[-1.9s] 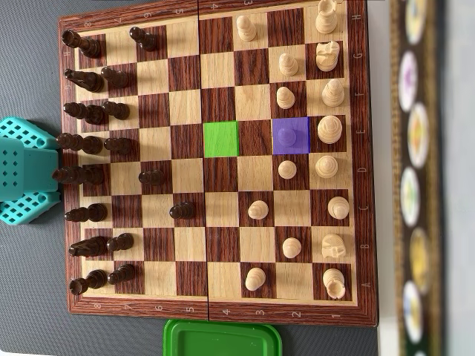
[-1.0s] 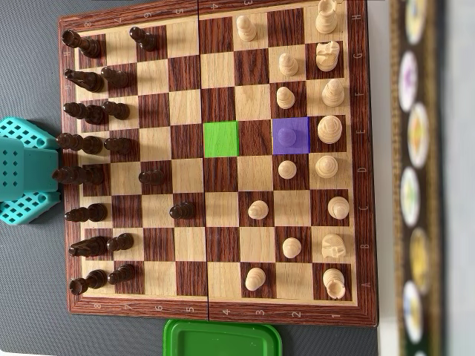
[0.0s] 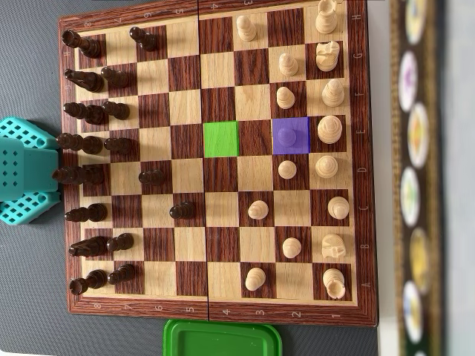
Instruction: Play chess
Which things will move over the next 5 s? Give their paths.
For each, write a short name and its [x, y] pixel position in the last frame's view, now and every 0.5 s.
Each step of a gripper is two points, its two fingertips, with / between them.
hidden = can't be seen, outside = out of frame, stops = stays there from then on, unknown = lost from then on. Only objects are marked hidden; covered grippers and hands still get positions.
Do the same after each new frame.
teal robot gripper: outside outside outside outside outside [89, 94]/[90, 101] [108, 101]/[109, 107] [143, 96]/[143, 104] [190, 111]/[191, 121] [230, 110]/[231, 124] [250, 111]/[251, 134]

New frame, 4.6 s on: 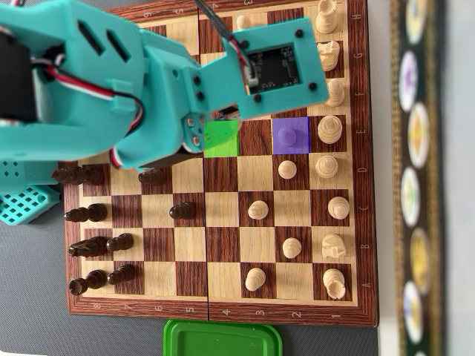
teal robot gripper: [237, 109]/[238, 123] [253, 112]/[255, 137] [268, 115]/[271, 150] [278, 118]/[281, 156] [285, 120]/[289, 157] [288, 123]/[292, 158] [292, 125]/[297, 160] [294, 127]/[297, 152] [291, 128]/[293, 146] [288, 130]/[290, 145] [277, 131]/[280, 144]

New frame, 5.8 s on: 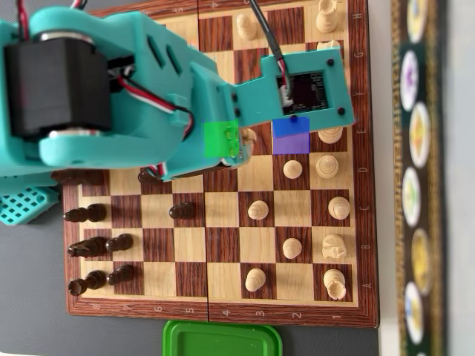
white pawn: [246, 139] [233, 137] [220, 136] stops
teal robot gripper: [244, 133]/[247, 147] [232, 131]/[235, 145] [220, 130]/[222, 143] [220, 131]/[224, 147] [221, 132]/[225, 151] [222, 133]/[227, 157] [222, 132]/[229, 165] [226, 123]/[230, 157] [185, 135]/[188, 163] [144, 146]/[145, 169] [108, 145]/[109, 162]

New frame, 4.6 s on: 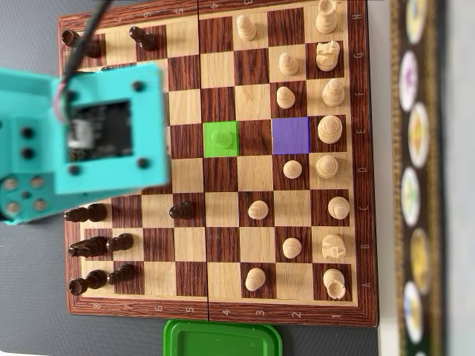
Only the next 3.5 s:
teal robot gripper: [136, 148]/[137, 171] [101, 144]/[102, 160] [67, 140]/[67, 149] outside outside outside outside outside

